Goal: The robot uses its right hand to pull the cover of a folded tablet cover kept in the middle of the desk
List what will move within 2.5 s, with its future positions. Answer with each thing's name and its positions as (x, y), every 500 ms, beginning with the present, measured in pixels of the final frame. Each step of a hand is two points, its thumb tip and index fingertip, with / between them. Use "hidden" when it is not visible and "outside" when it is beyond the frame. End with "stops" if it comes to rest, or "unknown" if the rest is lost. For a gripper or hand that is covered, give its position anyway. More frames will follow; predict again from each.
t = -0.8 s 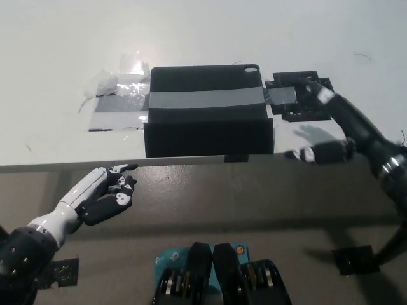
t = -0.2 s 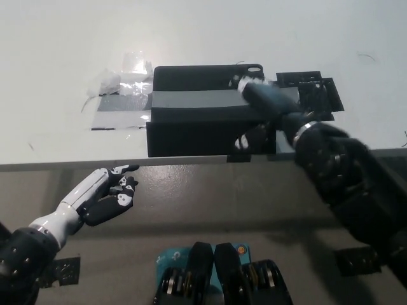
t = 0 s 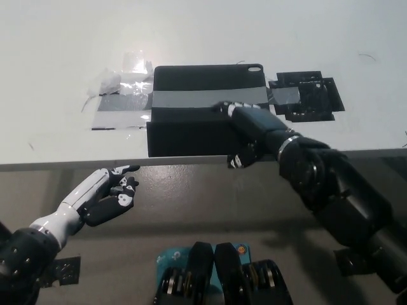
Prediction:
black folding tablet cover: (209, 111) (209, 110) (209, 117) (209, 122) (210, 126) (211, 128)
right robot hand: (229, 165)/(212, 108) (228, 165)/(217, 112) (217, 193)/(202, 143) (222, 221)/(205, 173) (264, 211)/(257, 161) (301, 172)/(305, 116)

